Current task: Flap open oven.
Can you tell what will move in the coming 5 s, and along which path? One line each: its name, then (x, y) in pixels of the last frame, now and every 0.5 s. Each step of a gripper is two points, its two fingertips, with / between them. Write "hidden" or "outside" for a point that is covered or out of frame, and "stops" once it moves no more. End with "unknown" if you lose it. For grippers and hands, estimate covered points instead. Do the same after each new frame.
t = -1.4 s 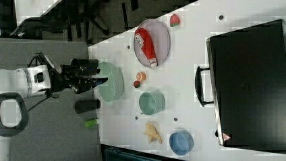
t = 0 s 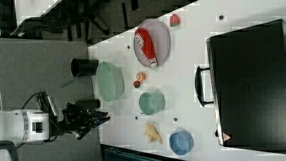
oven door with black handle: (211, 87) (211, 87) (211, 87) (211, 87) (211, 87) (211, 87) (210, 87) (206, 86) (202, 85) stops
black robot gripper: (110, 118)/(108, 113) (131, 110)/(128, 107) (153, 103)/(149, 100) (177, 97)/(173, 95) (197, 92)/(192, 91) (207, 90)/(203, 89) (208, 89)/(203, 88) (201, 87)/(197, 86) (193, 86)/(191, 85) (191, 86)/(189, 85) (192, 87)/(191, 87)

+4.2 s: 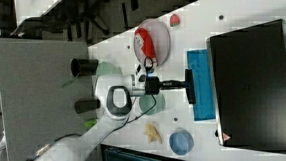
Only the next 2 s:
black robot gripper: (190, 85)/(189, 84) (192, 87)/(190, 86) (193, 88)/(191, 87) (176, 85)/(174, 83) (147, 78)/(145, 75)

